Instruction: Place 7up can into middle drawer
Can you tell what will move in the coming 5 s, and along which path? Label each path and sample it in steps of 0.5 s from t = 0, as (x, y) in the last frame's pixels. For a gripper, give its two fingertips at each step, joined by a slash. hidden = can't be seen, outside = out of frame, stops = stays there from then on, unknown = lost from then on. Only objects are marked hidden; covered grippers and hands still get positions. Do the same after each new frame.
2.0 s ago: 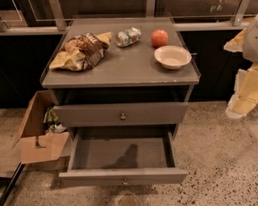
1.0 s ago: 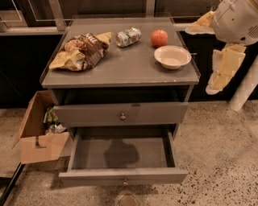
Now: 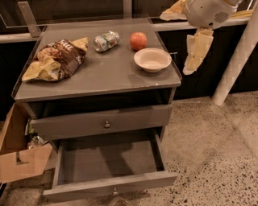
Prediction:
white and green 7up can: (106, 41) (129, 44) (137, 45) stops
robot gripper: (161, 17)/(187, 73) (161, 17)/(187, 73) (158, 12)/(184, 67) (155, 8)/(178, 64) (152, 12)/(171, 65) (149, 9)/(167, 60) (148, 4)/(164, 54) (141, 5)/(158, 52) (131, 10)/(148, 54) (131, 10)/(148, 54) (134, 10)/(151, 53)

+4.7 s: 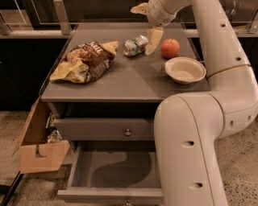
robot gripper: (131, 10)/(148, 54) (136, 10)/(152, 53) (135, 12)/(152, 54) (131, 17)/(149, 56) (123, 23)/(143, 60) (121, 28)/(142, 63) (119, 32)/(141, 66) (123, 34)/(144, 67) (127, 36)/(146, 69) (127, 39)/(141, 65) (128, 40)/(135, 59)

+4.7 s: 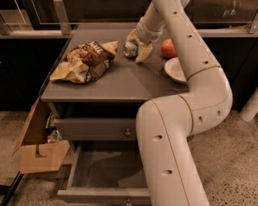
white and green 7up can: (136, 47) (137, 47) (137, 44) (137, 39) (139, 32) (140, 28) (140, 29) (134, 41) (133, 45) (134, 52) (132, 70)
robot gripper: (127, 40)/(137, 62) (128, 40)/(135, 57) (130, 36)/(135, 51) (132, 30)/(138, 45) (134, 22)/(140, 39) (136, 16)/(143, 35) (137, 17)/(146, 39) (132, 29)/(140, 49) (130, 33)/(138, 54) (130, 40)/(136, 63) (127, 59)/(131, 82)

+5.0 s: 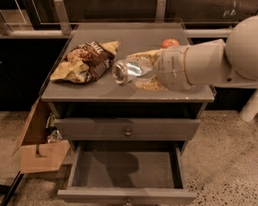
white and green 7up can: (132, 70) (130, 79) (129, 89) (128, 98) (131, 106) (136, 114) (140, 121) (140, 132) (140, 142) (140, 150) (139, 157)
robot gripper: (127, 59)/(131, 82) (126, 68)/(130, 91) (126, 78)/(129, 101) (125, 88)/(128, 110) (128, 97)/(130, 118) (132, 105)/(133, 126) (136, 114)/(137, 133) (136, 124)/(137, 143) (138, 134)/(137, 152) (140, 142)/(138, 160) (141, 149)/(138, 167)

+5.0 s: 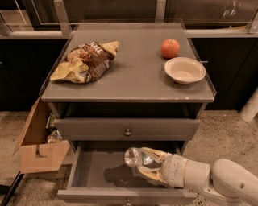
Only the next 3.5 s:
white and green 7up can: (139, 157) (142, 156) (148, 155) (152, 155) (154, 156) (155, 157) (154, 160) (154, 163)
robot gripper: (141, 149)/(138, 167) (145, 149)/(141, 165) (151, 149)/(147, 164) (156, 149)/(152, 163) (158, 151)/(154, 165) (160, 152)/(155, 165) (159, 154)/(154, 168) (158, 156)/(153, 170)

